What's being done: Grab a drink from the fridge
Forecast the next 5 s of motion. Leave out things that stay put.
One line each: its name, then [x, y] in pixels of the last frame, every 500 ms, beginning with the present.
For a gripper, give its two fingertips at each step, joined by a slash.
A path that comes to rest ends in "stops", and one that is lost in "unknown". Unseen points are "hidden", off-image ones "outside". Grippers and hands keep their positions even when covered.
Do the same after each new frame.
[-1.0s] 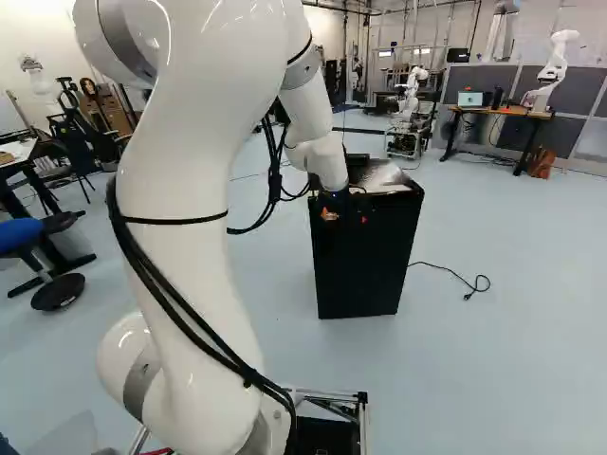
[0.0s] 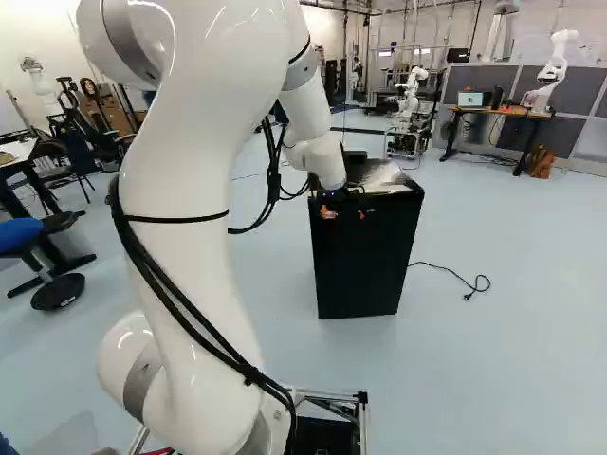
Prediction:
robot gripper: [323, 209]/[362, 216] [322, 210]/[362, 217] [320, 216]/[360, 223] [317, 203]/[356, 208] [315, 186]/[352, 191] [312, 173]/[345, 176] [317, 169]/[348, 173] [325, 171]/[350, 174] [330, 171]/[348, 173] [329, 165]/[348, 168] [329, 160]/[347, 162]

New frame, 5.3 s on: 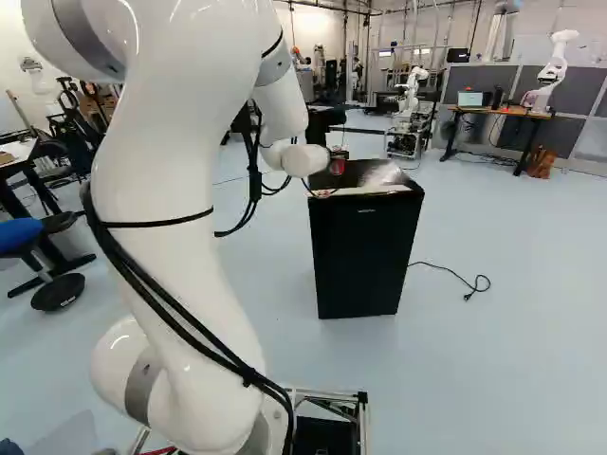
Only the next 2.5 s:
red soda can: [337, 162] [325, 170] [313, 178] [300, 191] [288, 207] [281, 218]
robot gripper: [328, 157]/[347, 159] [317, 165]/[336, 167] [306, 172]/[325, 175] [293, 183]/[314, 186] [282, 199]/[303, 202] [273, 211]/[296, 214]

